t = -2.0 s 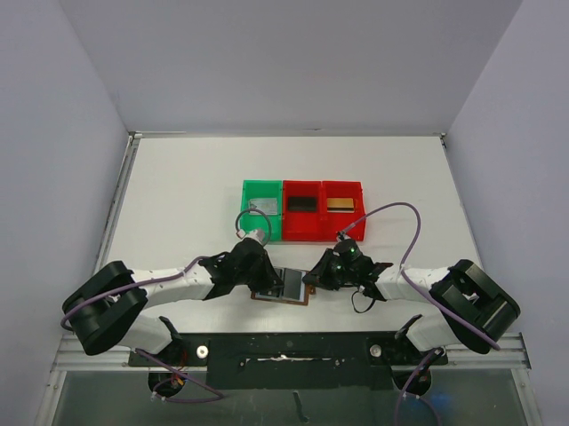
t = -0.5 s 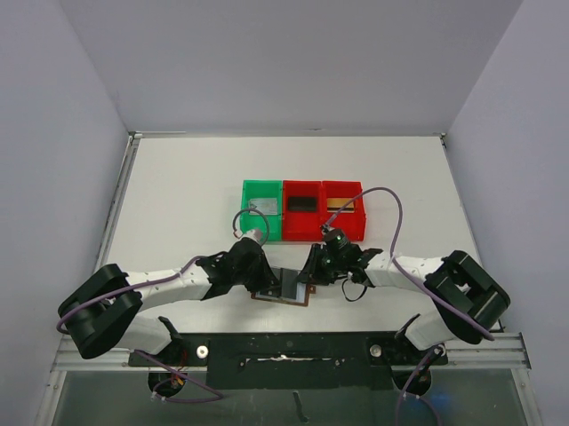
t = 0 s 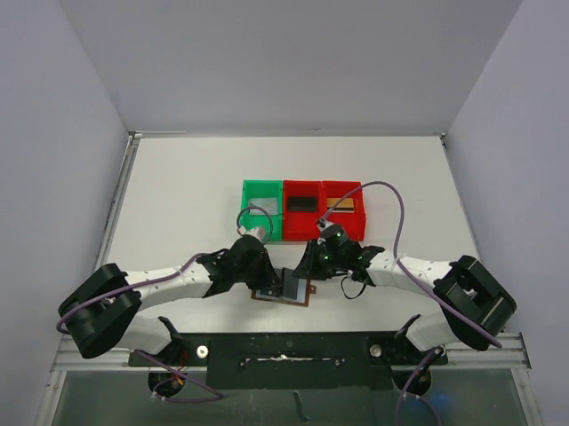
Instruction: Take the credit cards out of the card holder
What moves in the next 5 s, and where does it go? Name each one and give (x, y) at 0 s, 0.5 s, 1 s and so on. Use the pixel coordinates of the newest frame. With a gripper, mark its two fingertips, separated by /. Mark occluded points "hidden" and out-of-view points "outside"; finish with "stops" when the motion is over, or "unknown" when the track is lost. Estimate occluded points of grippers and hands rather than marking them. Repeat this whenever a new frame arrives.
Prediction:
black credit card: (290, 284) (289, 284) (285, 283) (285, 283) (285, 283) (285, 282) (285, 281) (276, 268) (267, 263) (267, 263) (270, 256)
robot's left gripper: (282, 283)/(282, 283) (281, 283)/(281, 283) (278, 282)/(278, 282) (280, 283)/(280, 283) (281, 283)/(281, 283) (287, 285)/(288, 284) (285, 284)/(285, 284) (274, 268)/(274, 268) (265, 266)/(265, 266) (265, 266)/(265, 266) (268, 259)/(268, 259)
robot's right gripper: (293, 275)/(295, 275) (294, 281)/(296, 282) (296, 280)/(297, 281) (298, 279)/(301, 279) (295, 280)/(298, 281) (296, 282)/(299, 283) (298, 281)/(301, 282) (296, 273)/(299, 274) (288, 280)/(291, 281) (289, 266)/(303, 270) (303, 248)/(322, 252)

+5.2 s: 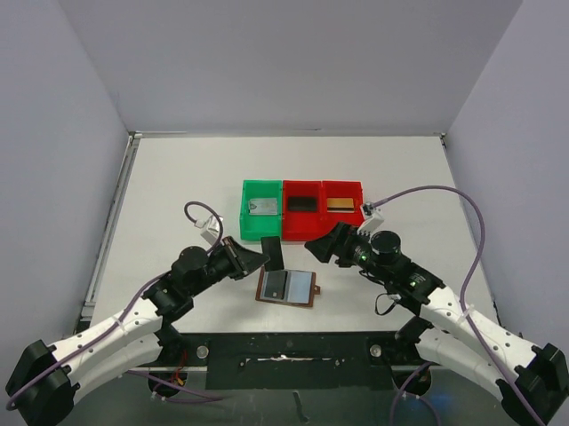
black credit card: (272, 253) (284, 253) (288, 254) (293, 249) (297, 243) (302, 236) (317, 216) hidden hidden hidden hidden
robot's left gripper: (270, 257)/(270, 257) (281, 256)/(281, 256) (284, 257)/(284, 257) (285, 256)/(285, 256) (286, 256)/(286, 256) (270, 248)/(281, 246) (220, 230)/(241, 225) (184, 222)/(206, 216) (178, 226)/(201, 221) stops
robot's right gripper: (307, 243)/(324, 246) (304, 242)/(314, 245) (296, 248)/(300, 249) (293, 251)/(294, 251) (293, 253)/(293, 253) (303, 239)/(303, 239) (317, 216)/(317, 216) (307, 203)/(307, 203) (305, 200)/(305, 200) (300, 194)/(300, 194) (303, 196)/(303, 196)

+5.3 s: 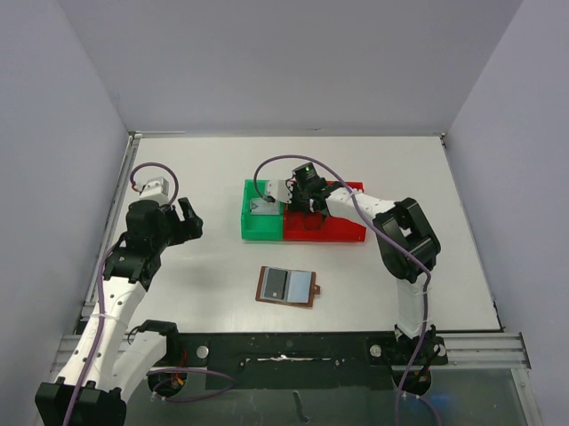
robot's left gripper: (178, 226)/(201, 220) (179, 227)/(202, 222) (181, 227)/(204, 222) (183, 227)/(206, 223) (185, 227)/(207, 223) (186, 228)/(208, 224) (210, 234)/(226, 232) (243, 262)/(255, 259) (253, 273)/(263, 271) (269, 279)/(274, 278) (272, 283)/(276, 283)
robot's right gripper: (304, 196)/(304, 195) (303, 201)/(304, 196) (302, 206)/(304, 197) (300, 209)/(303, 197) (299, 187)/(319, 169) (320, 201)/(347, 205) (297, 250)/(314, 260) (278, 265)/(291, 273) (282, 275)/(288, 280) (287, 278)/(290, 280) (286, 278)/(289, 280)

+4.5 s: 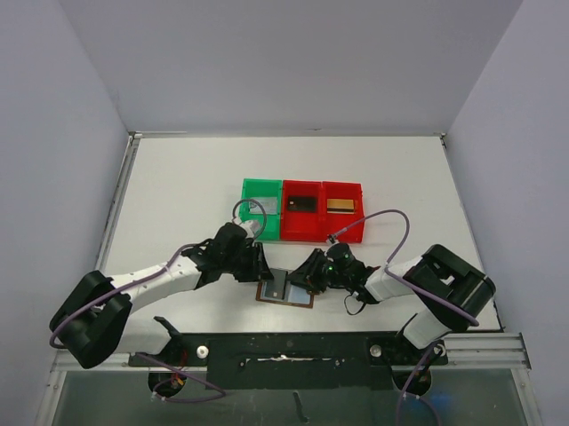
black credit card: (276, 284) (276, 284) (278, 284) (279, 284) (282, 285) stops
robot's left gripper: (268, 279)/(273, 278) (272, 283)/(276, 283) (272, 283)/(275, 283) (271, 283)/(274, 283) (272, 283)/(273, 283) (272, 283)/(274, 283) (272, 284)/(274, 284) (281, 269)/(288, 270) (279, 284)/(281, 284) stops

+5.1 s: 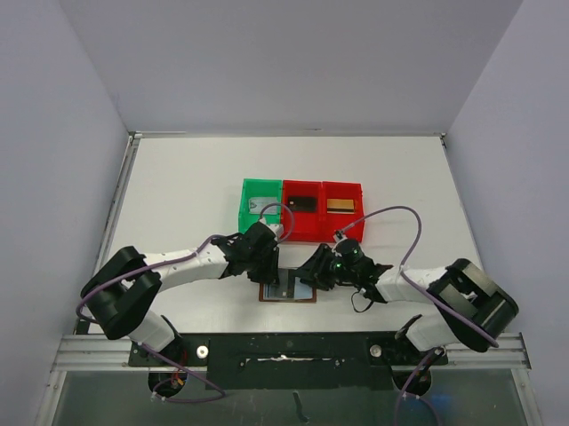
black credit card: (285, 283) (285, 283) (285, 283) (285, 283) (293, 284) (295, 284) (298, 278) (304, 266) (309, 251) (317, 231) (317, 225)
robot's left gripper: (278, 284)/(279, 284) (278, 284)/(279, 284) (278, 284)/(279, 284) (277, 284)/(278, 284) (277, 284)/(278, 285) (278, 285)/(278, 285) (278, 285)/(278, 285) (269, 277)/(277, 278) (237, 248)/(255, 248) (179, 228)/(207, 220) (172, 232)/(199, 223)
robot's right gripper: (294, 273)/(299, 278) (302, 268)/(311, 274) (287, 277)/(294, 282) (286, 280)/(288, 282) (297, 283)/(297, 283) (293, 281)/(294, 283) (299, 276)/(299, 276) (303, 262)/(303, 262) (309, 249)/(309, 249) (318, 230)/(318, 230) (315, 222)/(315, 222)

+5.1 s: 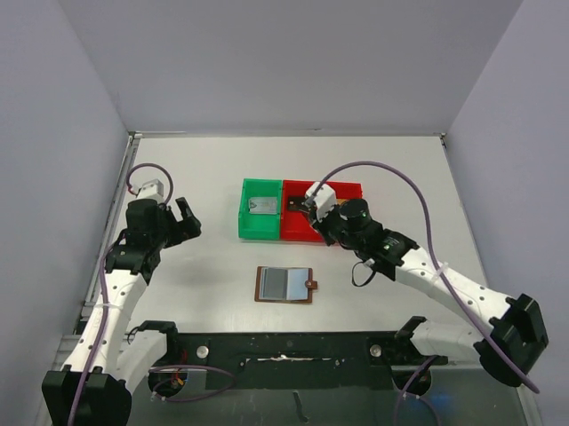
robot's right gripper: (311, 222)/(311, 222) (301, 208)/(301, 208) (303, 198)/(303, 198) (297, 200)/(297, 200) (300, 199)/(300, 199) (301, 198)/(302, 197) (299, 205)/(300, 196) (298, 206)/(301, 193) (298, 208)/(302, 194) (299, 208)/(303, 193) (292, 195)/(302, 178)

